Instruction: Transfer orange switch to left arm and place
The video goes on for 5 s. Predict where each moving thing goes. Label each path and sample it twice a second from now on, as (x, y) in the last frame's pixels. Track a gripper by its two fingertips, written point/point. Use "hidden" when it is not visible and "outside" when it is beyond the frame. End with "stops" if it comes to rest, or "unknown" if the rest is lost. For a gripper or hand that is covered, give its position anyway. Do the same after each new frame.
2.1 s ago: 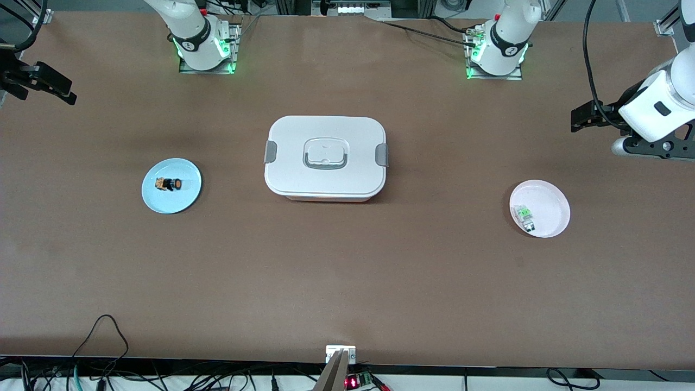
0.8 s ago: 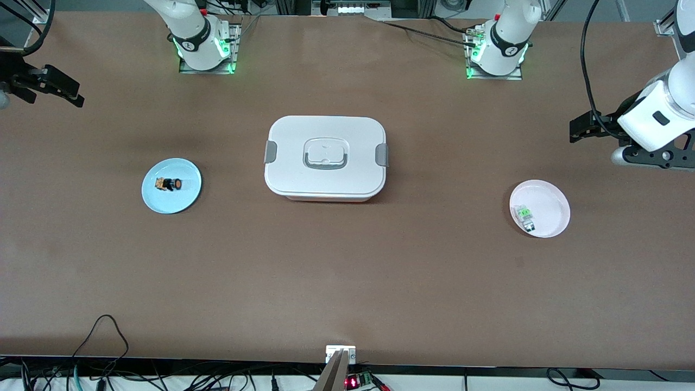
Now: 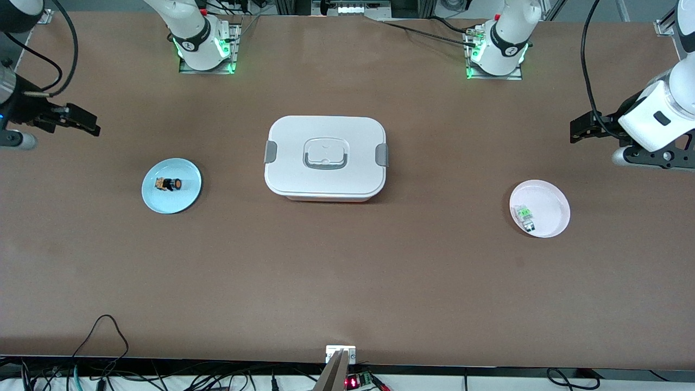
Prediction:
robot's right gripper: (54, 129)/(95, 132) (77, 151)/(114, 153) (113, 167)/(145, 168) (128, 177)/(159, 176) (139, 184)/(168, 184) (142, 184)/(170, 185) (145, 185)/(172, 185) (149, 186)/(176, 184) (151, 186)/(178, 182) (154, 184)/(181, 182) (158, 185)/(179, 183)

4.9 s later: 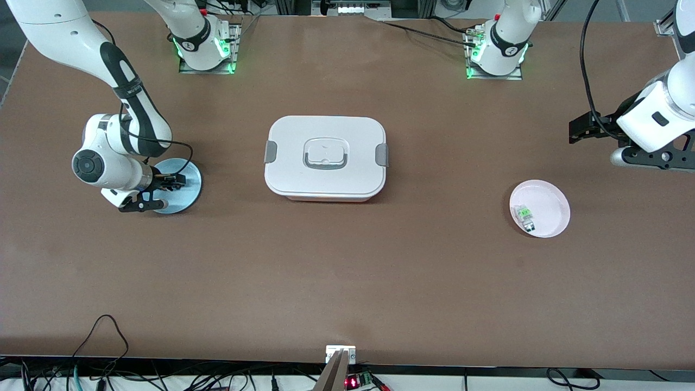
orange and black switch: (168, 184) (168, 184) (166, 183) (160, 182) (170, 180) (190, 175) (222, 169) (261, 162) (303, 158) (347, 156) (361, 158)
robot's left gripper: (571, 139)/(616, 143) (571, 139)/(616, 143) (571, 139)/(616, 143) (572, 140)/(617, 143) (571, 141)/(615, 145) (574, 142)/(618, 145) (569, 141)/(612, 145) (548, 122)/(588, 129) (515, 101)/(542, 117) (482, 99)/(490, 123) (432, 142)/(435, 166)
robot's right gripper: (156, 185)/(180, 183) (160, 186)/(180, 183) (158, 190)/(180, 185) (149, 188)/(174, 180) (158, 192)/(181, 174) (185, 192)/(199, 164) (210, 191)/(217, 158) (257, 182)/(258, 149) (329, 176)/(328, 144) (354, 176)/(355, 142) (370, 177)/(372, 144)

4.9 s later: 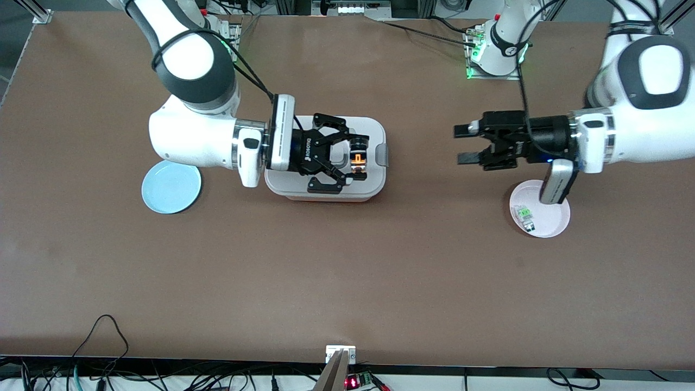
orange and black switch: (358, 157) (368, 160) (368, 160) (368, 160) (368, 161) (369, 163) (376, 167) (407, 172) (461, 175) (515, 178) (549, 177)
robot's left gripper: (453, 133)/(456, 158) (399, 167)/(403, 183) (381, 165)/(381, 176) (369, 159)/(370, 169) (360, 160)/(361, 166) (361, 161)/(362, 167) (364, 164)/(365, 170) (390, 172)/(392, 179) (442, 167)/(448, 176) (506, 169)/(514, 181) (544, 167)/(551, 180)
robot's right gripper: (365, 176)/(366, 142) (374, 178)/(376, 145) (374, 178)/(376, 145) (374, 178)/(376, 145) (374, 180)/(375, 147) (373, 181)/(376, 147) (364, 189)/(369, 144) (320, 203)/(323, 157) (284, 206)/(290, 162) (229, 203)/(250, 170) (183, 182)/(217, 173)

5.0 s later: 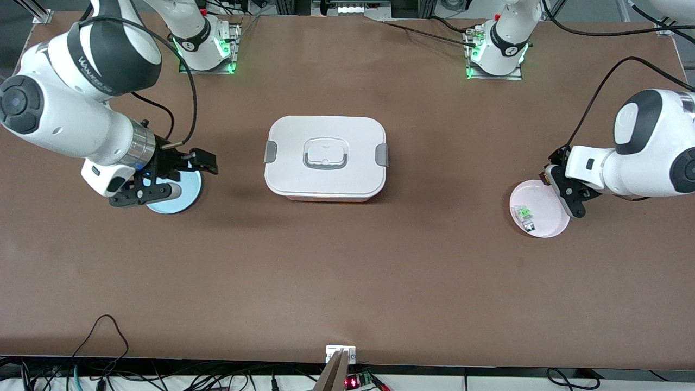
orange and black switch: (551, 177) (553, 195) (550, 200) (548, 203) stops
robot's left gripper: (545, 167)/(552, 180) (552, 188)/(558, 201) (547, 202)/(550, 214) (543, 202)/(547, 214) (542, 197)/(547, 214) (555, 187)/(562, 216) (593, 162)/(605, 194) (571, 142)/(599, 168) (547, 144)/(588, 157) (577, 150)/(621, 155) (576, 143)/(620, 148)
robot's right gripper: (181, 180)/(215, 172) (130, 138)/(172, 137) (79, 142)/(123, 149) (64, 150)/(105, 159) (65, 147)/(106, 155) (74, 146)/(114, 152) (50, 136)/(91, 141) (39, 122)/(82, 127) (48, 118)/(90, 121) (40, 112)/(83, 116) (38, 111)/(81, 115)

